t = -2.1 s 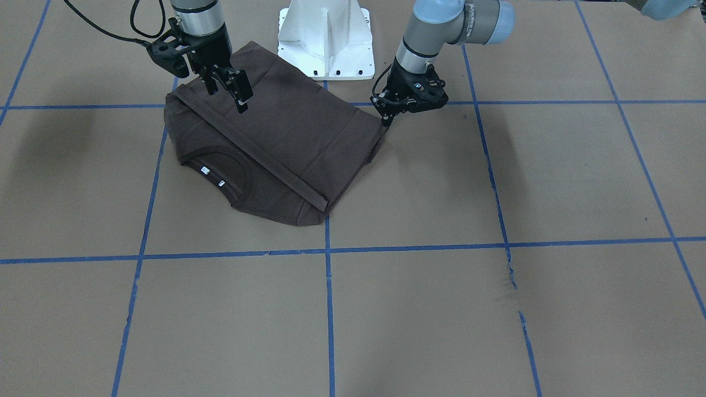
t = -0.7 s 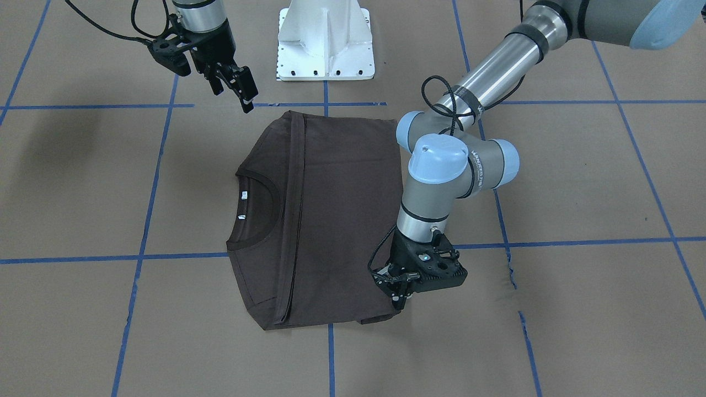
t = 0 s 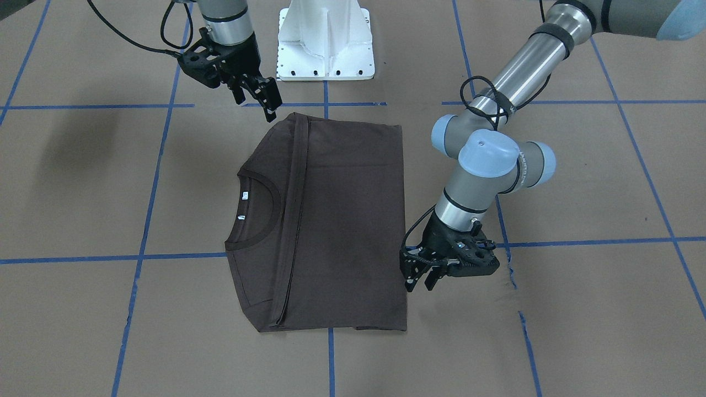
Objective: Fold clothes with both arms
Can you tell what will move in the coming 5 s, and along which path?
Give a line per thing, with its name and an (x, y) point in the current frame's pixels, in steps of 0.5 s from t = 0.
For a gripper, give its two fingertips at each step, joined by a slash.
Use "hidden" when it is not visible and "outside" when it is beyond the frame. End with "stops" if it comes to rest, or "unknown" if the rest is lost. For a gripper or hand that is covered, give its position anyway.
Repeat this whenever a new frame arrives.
robot's left gripper: (426, 289)/(408, 290) (436, 259)/(420, 259) (439, 247)/(423, 247) stops
robot's right gripper: (271, 121)/(243, 105) (292, 129)/(261, 115) (305, 130)/(271, 120) (308, 123)/(274, 116) (316, 122)/(282, 115) (308, 127)/(274, 121) (264, 124)/(229, 118) (274, 124)/(240, 115) (284, 130)/(258, 115) (282, 134)/(265, 121) (287, 133)/(270, 120)

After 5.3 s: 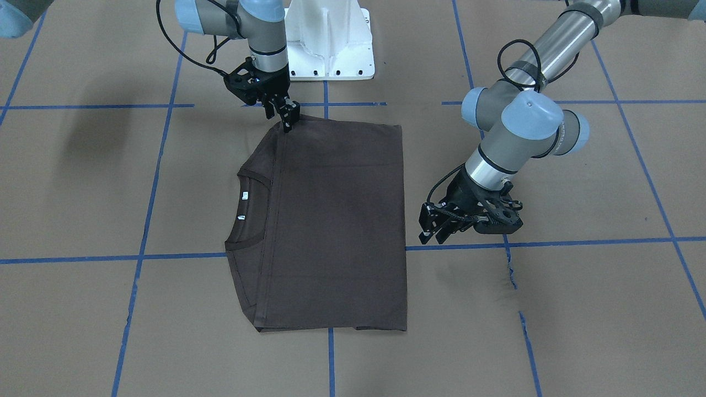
dark brown T-shirt: (323, 223) (323, 223) (323, 222) (322, 222) (322, 219) (321, 217) (319, 216) (319, 216) (319, 216) (320, 212) (322, 203)
robot's left gripper: (437, 242)/(422, 242) (438, 241)/(422, 241) (438, 241)/(422, 241) (440, 239)/(424, 239) (430, 225)/(415, 225) (392, 169)/(378, 170) (394, 144)/(381, 146) (397, 136)/(384, 138) (396, 129)/(383, 132) (393, 126)/(382, 128) (386, 125)/(385, 125)
robot's right gripper: (287, 132)/(271, 119) (288, 132)/(274, 121) (287, 131)/(276, 123) (282, 126)/(282, 126) (283, 118)/(283, 118) (279, 116)/(278, 116) (274, 117)/(274, 116) stops

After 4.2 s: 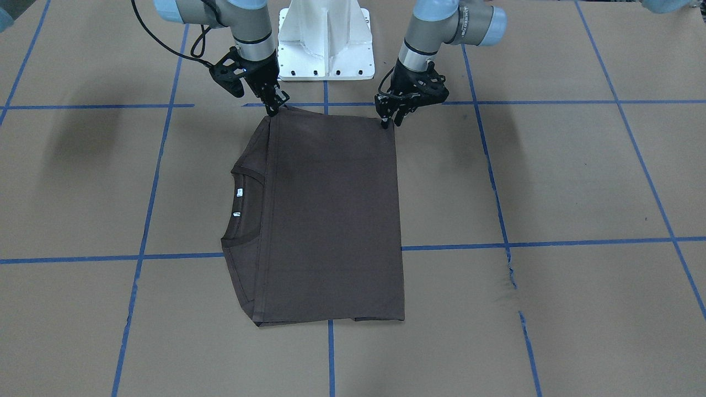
dark brown T-shirt: (319, 216) (321, 208) (323, 199) (325, 197) (327, 201) (329, 205) (330, 209) stops
robot's left gripper: (395, 127)/(382, 130) (390, 126)/(384, 127) (382, 114)/(382, 114) (374, 70)/(374, 70) (379, 79)/(378, 79) (397, 140)/(397, 140) (417, 219)/(417, 220) (463, 255)/(438, 257) (437, 229)/(400, 229) (372, 194)/(356, 194) (360, 205)/(360, 205)
robot's right gripper: (273, 116)/(273, 115) (273, 116)/(273, 115) (273, 113)/(273, 113) (264, 80)/(263, 80) (261, 96)/(260, 96) (265, 159)/(264, 159) (275, 250)/(272, 247) (258, 302)/(231, 279) (256, 276)/(225, 253) (256, 268)/(224, 245) (255, 262)/(224, 240)

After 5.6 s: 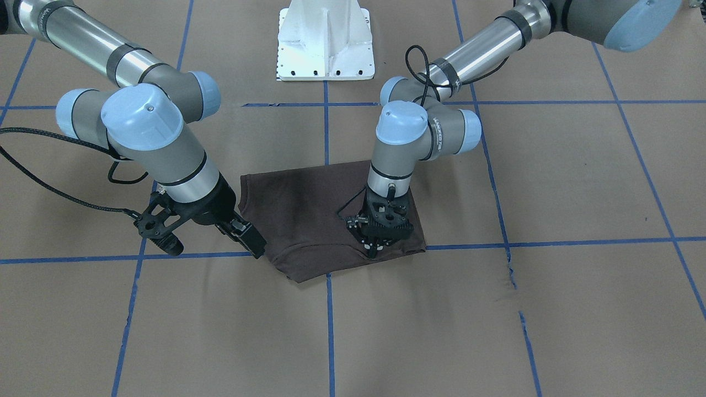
robot's left gripper: (372, 258)/(371, 258) (401, 303)/(400, 303) (468, 276)/(467, 276) (663, 257)/(662, 257) outside outside outside outside stops
robot's right gripper: (259, 255)/(229, 233) (267, 246)/(238, 225) (194, 235)/(165, 216) outside outside outside outside outside outside outside outside

